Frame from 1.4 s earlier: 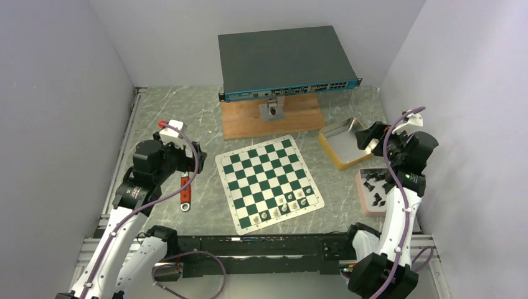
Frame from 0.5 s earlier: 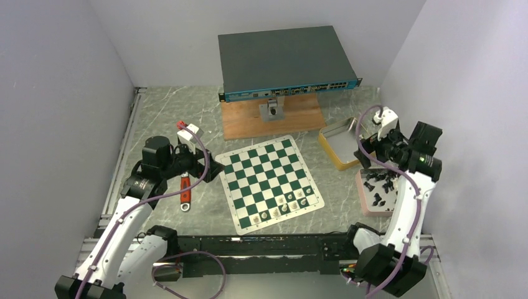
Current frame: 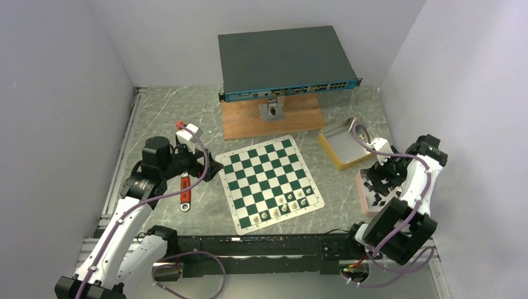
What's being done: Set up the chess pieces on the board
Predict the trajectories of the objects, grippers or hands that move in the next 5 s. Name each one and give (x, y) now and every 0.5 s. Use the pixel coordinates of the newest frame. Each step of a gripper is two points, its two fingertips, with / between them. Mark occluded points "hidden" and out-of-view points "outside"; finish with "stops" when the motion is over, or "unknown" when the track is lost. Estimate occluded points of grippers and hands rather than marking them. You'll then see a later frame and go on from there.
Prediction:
pink tray: (381, 191) (381, 191) (381, 191) (381, 191) (369, 191) (356, 189) (351, 188) stops
black chess piece: (369, 186) hidden hidden hidden hidden hidden (335, 185) stops
robot's right gripper: (374, 190)/(389, 174) (373, 187)/(382, 180) (360, 185)/(366, 182) (357, 184)/(361, 182) (345, 184)/(347, 183) (327, 185)/(329, 183) (328, 183)/(334, 178) (347, 174)/(355, 172) (348, 170)/(354, 169) stops

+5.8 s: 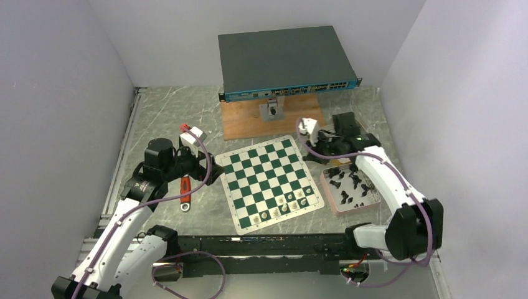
black chess piece: (304, 159) (263, 155) hidden hidden hidden hidden hidden hidden (243, 154) stops
robot's left gripper: (206, 156)/(224, 168) (197, 149)/(217, 162) (176, 143)/(201, 152) (171, 143)/(197, 151) (171, 143)/(197, 151) (171, 143)/(197, 151) (170, 143)/(196, 151) (171, 143)/(197, 151) (180, 144)/(204, 154) (185, 145)/(207, 156) (187, 146)/(209, 157)
robot's right gripper: (305, 158)/(306, 157) (266, 151)/(266, 150) (244, 155)/(244, 154) (241, 155)/(241, 154) (242, 156)/(242, 155) (242, 157)/(243, 154) (242, 161)/(244, 152) (247, 162)/(250, 144) (294, 168)/(297, 148) (339, 157)/(351, 148) (346, 167)/(357, 164)

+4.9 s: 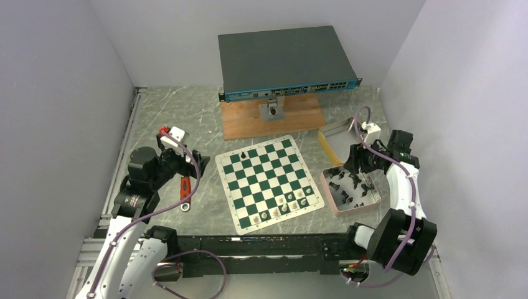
black chess piece: (341, 175) (341, 175) (341, 175) (341, 175) (341, 175) (341, 175) (343, 169) (318, 162) (298, 155) (293, 149) (288, 144)
robot's right gripper: (345, 166)/(357, 162) (345, 170)/(352, 169) (342, 172)/(348, 171) (340, 173)/(345, 173) (340, 172)/(344, 171) (342, 170)/(344, 170) (344, 165)/(345, 164) (314, 155)/(315, 154) (294, 153)/(295, 152) (288, 142)/(288, 141) (286, 140)/(286, 139)

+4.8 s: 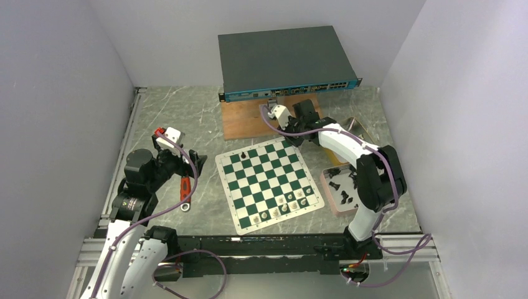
robot's right gripper: (287, 141)/(288, 140) (285, 142)/(285, 141) (284, 143)/(284, 142) (284, 142)/(285, 141) (284, 142)/(285, 140) (284, 144)/(287, 140) (283, 144)/(286, 140) (282, 144)/(287, 139) (282, 140)/(290, 130) (292, 156)/(297, 142) (327, 166)/(335, 153)

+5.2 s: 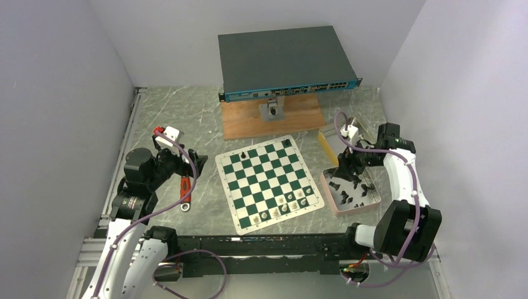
black chess piece: (335, 185) (335, 185) (335, 185) (335, 185) (336, 183) (335, 178) (322, 174) (310, 171) (304, 169) stops
robot's left gripper: (184, 146)/(207, 156) (184, 145)/(207, 156) (184, 146)/(207, 156) (184, 146)/(207, 156) (186, 146)/(208, 157) (205, 147)/(221, 157) (231, 157)/(240, 163) (264, 164)/(277, 163) (292, 164)/(302, 165) (300, 167)/(306, 167) (303, 167)/(306, 167)
robot's right gripper: (333, 174)/(341, 162) (337, 188)/(344, 177) (336, 188)/(343, 178) (337, 185)/(340, 181) (341, 185)/(342, 182) (340, 176)/(342, 173) (312, 172)/(313, 169) (307, 172)/(307, 169) stops

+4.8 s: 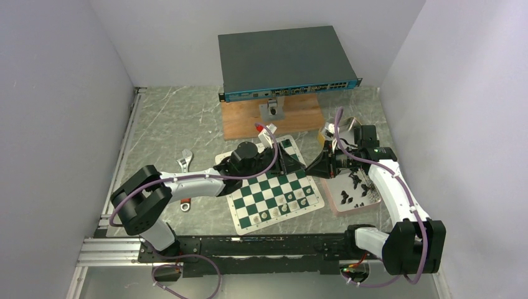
black chess piece: (304, 169) (304, 169) (303, 169) (289, 168) hidden hidden hidden hidden hidden hidden hidden
robot's left gripper: (302, 167)/(305, 167) (303, 168)/(305, 168) (302, 167)/(303, 167) (284, 164)/(286, 164) (265, 160)/(267, 161) (255, 156)/(257, 157) (252, 152)/(254, 153) (253, 150)/(255, 151) (257, 147)/(259, 148) (261, 147)/(263, 147) (261, 147)/(263, 147)

